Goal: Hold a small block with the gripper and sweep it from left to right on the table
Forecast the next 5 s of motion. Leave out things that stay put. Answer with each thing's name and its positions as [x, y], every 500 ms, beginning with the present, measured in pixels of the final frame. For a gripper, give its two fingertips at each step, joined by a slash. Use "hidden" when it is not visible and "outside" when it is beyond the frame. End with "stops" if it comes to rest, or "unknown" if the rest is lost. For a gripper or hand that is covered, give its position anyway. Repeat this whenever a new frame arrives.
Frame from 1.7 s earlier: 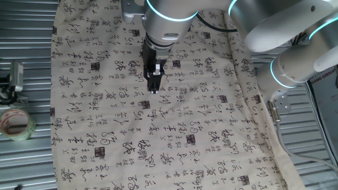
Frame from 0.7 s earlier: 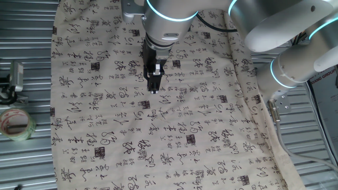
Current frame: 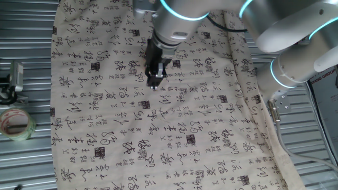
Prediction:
gripper: [149, 86]/[147, 63] [147, 79]/[146, 73] [147, 76]/[147, 76] [148, 76]/[148, 76] [149, 76]/[149, 76] [150, 71]/[150, 71] [150, 71]/[149, 66] [153, 72]/[150, 59] [155, 71]/[150, 55] [158, 69]/[152, 49] [158, 68]/[153, 49]

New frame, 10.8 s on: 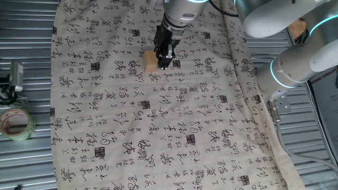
gripper: [159, 66]/[156, 52] [159, 66]/[156, 52] [158, 67]/[156, 52] [158, 66]/[157, 53] [158, 65]/[157, 54] [158, 68]/[156, 49] [157, 67]/[154, 48] [154, 65]/[152, 47] [152, 66]/[149, 47] [151, 65]/[148, 47] [150, 64]/[148, 50]

